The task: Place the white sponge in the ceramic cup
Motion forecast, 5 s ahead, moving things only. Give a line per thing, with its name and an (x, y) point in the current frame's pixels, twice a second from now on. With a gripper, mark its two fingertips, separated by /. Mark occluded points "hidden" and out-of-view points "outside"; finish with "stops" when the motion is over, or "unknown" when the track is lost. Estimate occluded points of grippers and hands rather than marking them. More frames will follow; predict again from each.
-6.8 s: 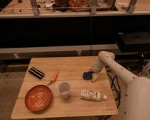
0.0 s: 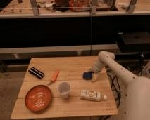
blue and white sponge: (88, 76) (87, 76) (86, 75) (85, 75) (84, 75) (82, 75) (81, 74) (80, 74) (79, 74) (78, 74) (77, 73)
robot's right gripper: (89, 75)/(89, 74) (89, 75)/(89, 74) (89, 75)/(89, 74) (89, 74)/(89, 73) (89, 73)/(89, 72) (89, 72)/(89, 71) (87, 71)/(87, 70) (84, 70)/(83, 69) (82, 70)/(81, 69) (81, 71)/(80, 70) (80, 72)/(79, 71)

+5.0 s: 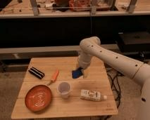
blue and white sponge: (77, 73) (77, 74) (76, 75) (75, 76) (74, 77) (74, 78) (73, 79) (72, 80) (71, 80) (71, 81) (70, 82)
robot's right gripper: (80, 72)/(79, 71) (78, 74)/(77, 73) (77, 75)/(76, 74) (75, 77)/(75, 76) (75, 78)/(74, 77) (74, 78)/(73, 77) (73, 78)/(72, 77) (73, 79)/(72, 78) (73, 79)/(72, 78) stops

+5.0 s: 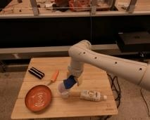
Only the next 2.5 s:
robot's right gripper: (72, 80)/(71, 79) (71, 81)/(70, 80) (71, 81)/(70, 80) (72, 82)/(69, 80) (76, 85)/(65, 77) (77, 86)/(64, 75)

